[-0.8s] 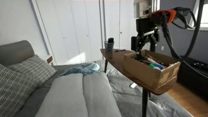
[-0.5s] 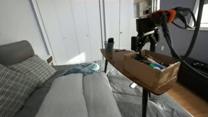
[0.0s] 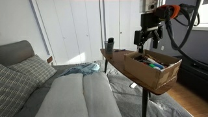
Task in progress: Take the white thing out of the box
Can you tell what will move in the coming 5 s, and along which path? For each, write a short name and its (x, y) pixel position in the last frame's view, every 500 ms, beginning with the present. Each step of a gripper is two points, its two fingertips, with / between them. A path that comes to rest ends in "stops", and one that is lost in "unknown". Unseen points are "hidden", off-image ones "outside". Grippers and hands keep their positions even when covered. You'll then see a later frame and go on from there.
white marker: (153, 61) (153, 61) (153, 61) (153, 62) (155, 62) (156, 63) (158, 59) (167, 44) (161, 38) (146, 36) (133, 38)
gripper: (154, 48)/(141, 53) (161, 53)/(148, 56) (165, 58)/(155, 60) (159, 58)/(153, 59) (156, 58)/(149, 60) (153, 61)/(150, 62) (153, 56)/(151, 57) (163, 38)/(160, 38) (162, 35)/(159, 35) (146, 30)/(144, 29) (134, 36)/(132, 35)

